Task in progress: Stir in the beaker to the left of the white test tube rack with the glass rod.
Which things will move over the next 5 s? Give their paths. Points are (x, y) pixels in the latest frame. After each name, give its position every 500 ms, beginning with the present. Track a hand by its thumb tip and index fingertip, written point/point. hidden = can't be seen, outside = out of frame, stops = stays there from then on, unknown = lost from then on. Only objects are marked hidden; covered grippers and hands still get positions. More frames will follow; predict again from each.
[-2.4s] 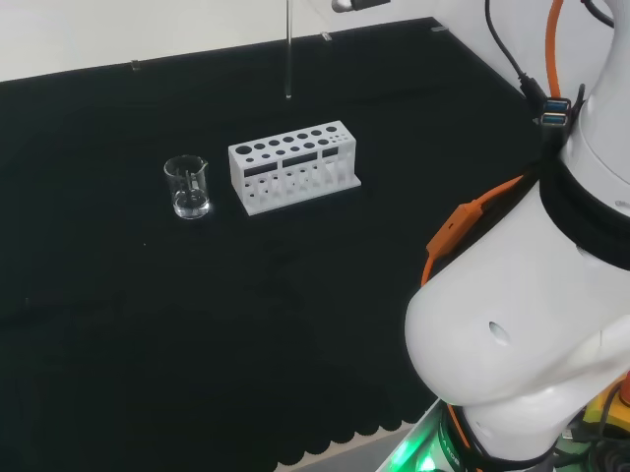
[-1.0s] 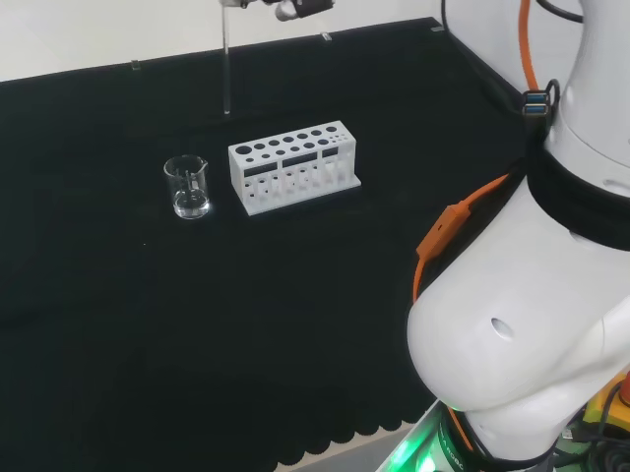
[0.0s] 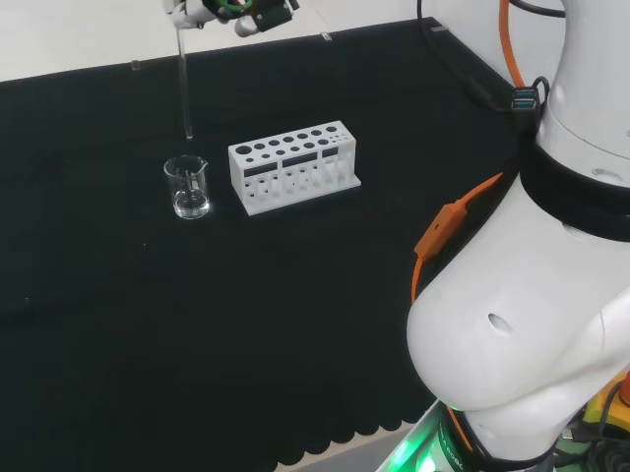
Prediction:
glass rod: (184, 80) (166, 91) (132, 105) (153, 94) (171, 87) (184, 82) (191, 85) (184, 95) (172, 108) (175, 114) (179, 119)
robot hand: (179, 23)/(170, 12) (159, 33)/(151, 21) (125, 46)/(114, 32) (149, 35)/(139, 22) (167, 29)/(158, 16) (180, 25)/(172, 13) (186, 28)/(178, 17) (178, 39)/(169, 27) (166, 52)/(158, 41) (169, 57)/(162, 46) (173, 63)/(165, 51)

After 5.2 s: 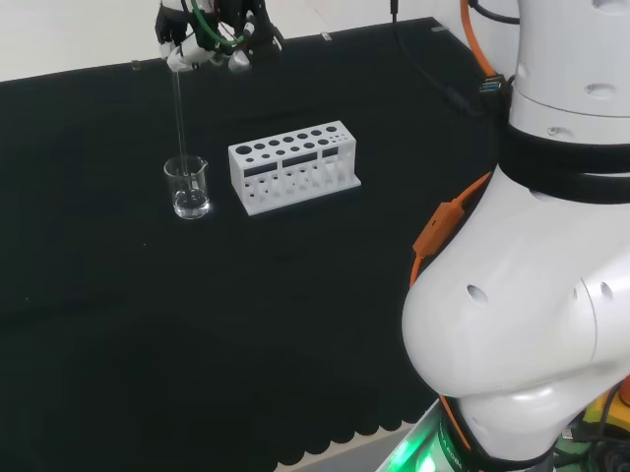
glass rod: (180, 121) (182, 137) (181, 139) (179, 135) (176, 137) (173, 140) (176, 140) (187, 135) (185, 133) (181, 132) (177, 128)
robot hand: (174, 65)/(166, 53) (176, 83)/(168, 72) (176, 87)/(167, 76) (173, 83)/(164, 73) (170, 85)/(161, 75) (166, 87)/(158, 77) (169, 88)/(160, 77) (181, 85)/(171, 75) (179, 83)/(170, 73) (174, 80)/(165, 70) (170, 75)/(162, 64)

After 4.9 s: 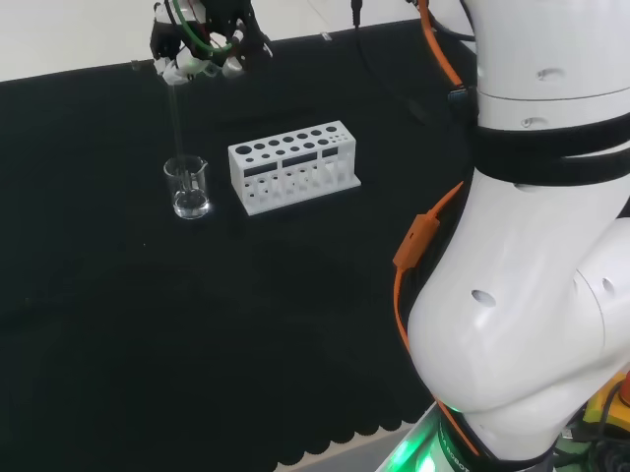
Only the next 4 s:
glass rod: (177, 131) (175, 115) (196, 138) (183, 139) (176, 136) (177, 123) (192, 126) (190, 137) (172, 138)
robot hand: (170, 79)/(161, 68) (170, 59)/(162, 48) (190, 86)/(181, 76) (177, 82)/(168, 71) (169, 82)/(161, 72) (174, 67)/(165, 57) (190, 72)/(182, 62) (187, 83)/(178, 72) (168, 83)/(159, 72)

